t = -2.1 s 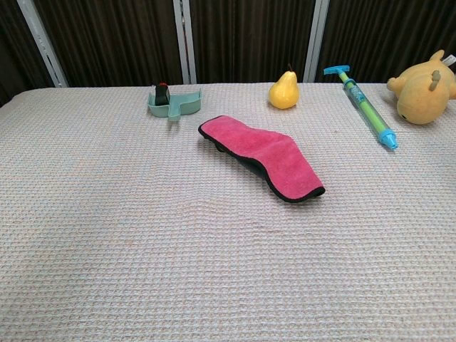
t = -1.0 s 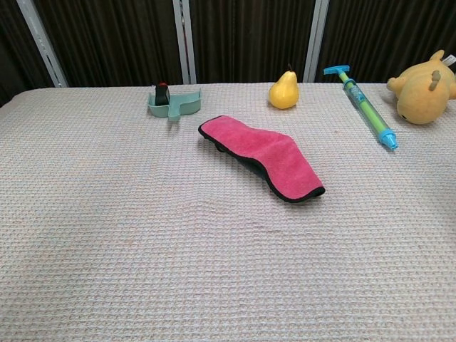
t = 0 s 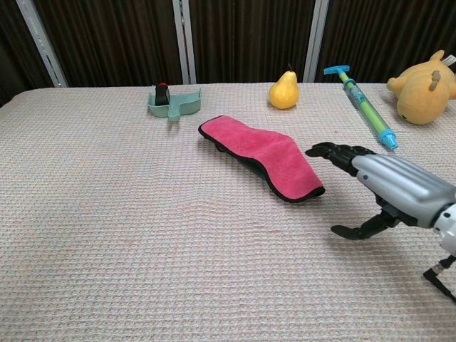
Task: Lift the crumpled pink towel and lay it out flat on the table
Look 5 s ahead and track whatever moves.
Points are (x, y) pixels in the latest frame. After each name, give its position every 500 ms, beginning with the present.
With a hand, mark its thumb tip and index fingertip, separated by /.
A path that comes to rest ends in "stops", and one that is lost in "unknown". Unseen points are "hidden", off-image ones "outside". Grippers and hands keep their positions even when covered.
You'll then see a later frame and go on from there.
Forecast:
pink towel with black trim: (264, 155) (264, 155) (264, 154) (264, 153) (263, 153) (263, 151) (278, 137) (298, 114) (287, 106) (263, 109) (242, 96)
left robot hand: outside outside outside outside outside outside outside outside (58, 153)/(53, 79) (129, 152)/(124, 90) (173, 165)/(167, 116)
right robot hand: (331, 229)/(305, 152) (307, 222)/(287, 151) (299, 207)/(282, 143) (296, 192)/(282, 148) (297, 188)/(294, 182) (301, 171)/(297, 164) (323, 100)/(320, 91) (332, 25)/(331, 18) (300, 3)/(300, 0) (253, 7)/(254, 0) outside

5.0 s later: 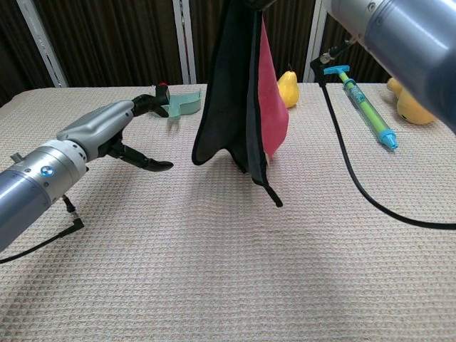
pink towel with black trim: (242, 96) (240, 92) (247, 93) (249, 93) (249, 95) (249, 98) (249, 100) (249, 105) (258, 100) (259, 95) (258, 91)
left robot hand: (173, 165)/(167, 116) (197, 161)/(191, 127) (209, 162)/(203, 122) (212, 163)/(206, 127) (206, 160)/(202, 141) (198, 152)/(195, 142) (190, 143)/(188, 134) (172, 121)/(172, 113) (165, 95)/(163, 87) (164, 59)/(162, 50) (174, 31)/(173, 22)

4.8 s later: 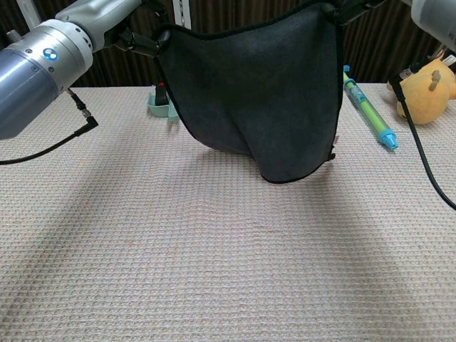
pink towel with black trim: (256, 91) (261, 91) (264, 85) (270, 90) (271, 104) (264, 134) (259, 162) (259, 172) (258, 177) (258, 184) (258, 191)
left robot hand: (167, 33)/(165, 25) (186, 26)/(184, 18) (214, 11)/(211, 3) (212, 22)/(209, 14) (188, 63)/(186, 54) (163, 106)/(163, 97) (156, 139)/(159, 131) (155, 160)/(157, 152) (151, 169)/(153, 162) (151, 190)/(154, 182) (152, 208)/(154, 200)
right robot hand: (324, 9)/(323, 0) (317, 9)/(316, 0) outside (318, 11)/(318, 2) (334, 48)/(333, 38) (345, 106)/(343, 94) (346, 145)/(343, 134) (348, 168)/(344, 157) (352, 189)/(348, 178) (354, 203)/(351, 192) (361, 218)/(357, 208)

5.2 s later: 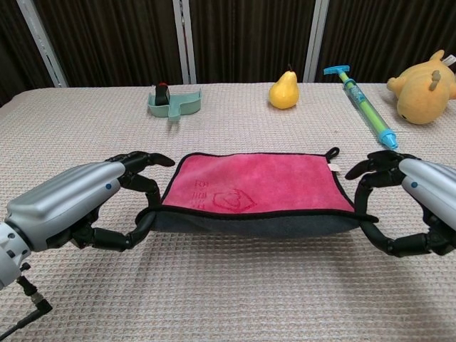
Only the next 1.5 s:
pink towel with black trim: (258, 194) (259, 204) (260, 218) (261, 223)
left robot hand: (152, 214)/(155, 207) (153, 237)/(156, 229) (153, 279)/(169, 226) (93, 255)/(116, 173)
right robot hand: (363, 224)/(360, 214) (368, 242)/(365, 232) (379, 260)/(357, 213) (422, 240)/(394, 168)

